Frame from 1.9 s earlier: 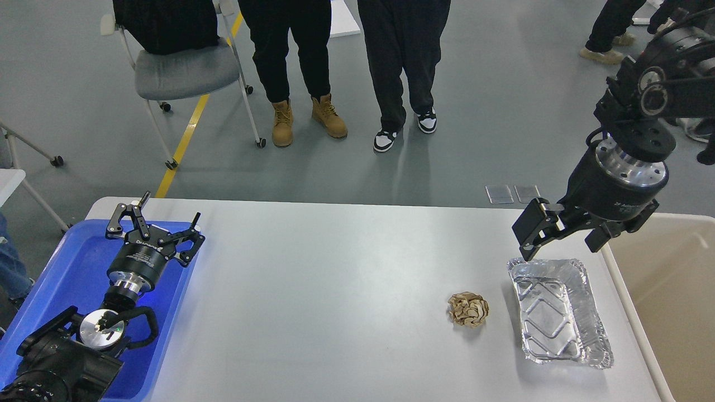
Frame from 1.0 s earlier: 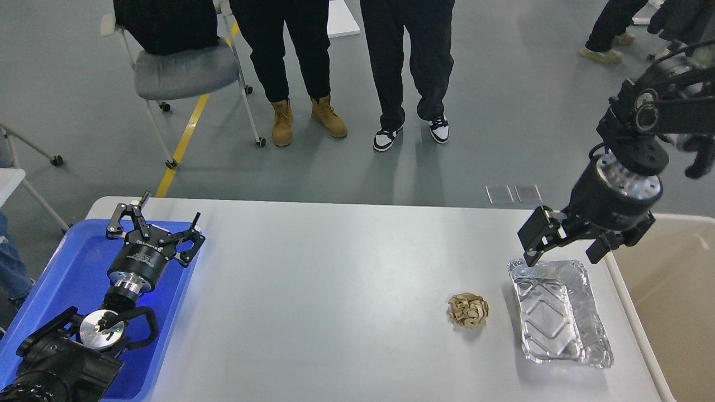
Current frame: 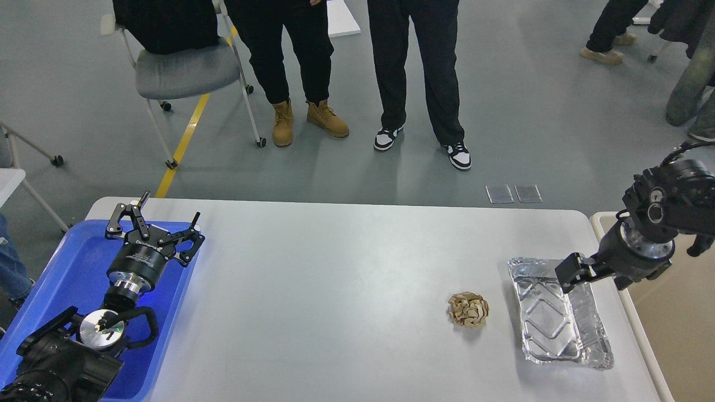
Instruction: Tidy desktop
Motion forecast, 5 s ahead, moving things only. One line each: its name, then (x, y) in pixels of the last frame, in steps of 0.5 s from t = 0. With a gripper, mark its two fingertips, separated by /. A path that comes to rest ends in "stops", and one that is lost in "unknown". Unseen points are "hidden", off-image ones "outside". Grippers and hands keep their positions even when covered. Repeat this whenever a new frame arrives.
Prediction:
aluminium foil tray: (560, 312) (560, 312) (560, 312) (560, 312) (566, 313) (572, 314) (588, 302) (612, 275) (635, 249) (671, 218) (713, 177)
robot's right gripper: (561, 289)/(609, 286) (554, 302)/(599, 296) (554, 306)/(599, 299) (569, 311)/(614, 305) (564, 307)/(601, 301) (583, 307)/(583, 307) (585, 306)/(585, 306) (603, 281)/(603, 281) (646, 248)/(646, 248) (697, 216)/(697, 216) outside

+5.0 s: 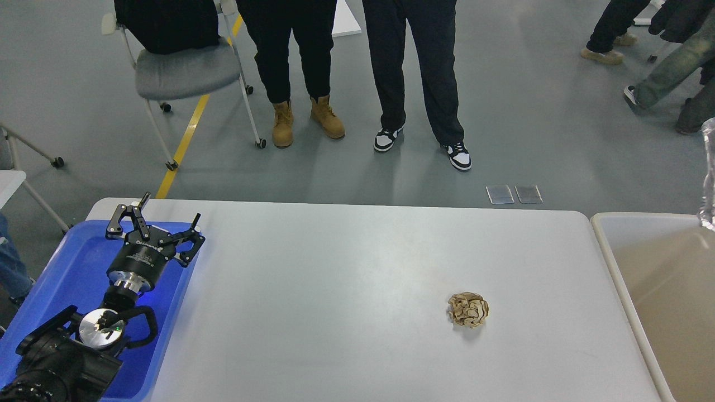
aluminium foil tray: (713, 176) (711, 218) (700, 266) (692, 303) hidden hidden hidden hidden hidden hidden hidden
robot's right gripper: outside outside outside (712, 294)/outside outside (698, 256)/outside (665, 206)/(706, 237) (618, 182)/(662, 206) (560, 193)/(609, 205) (523, 224)/(573, 231) (507, 229)/(561, 230)

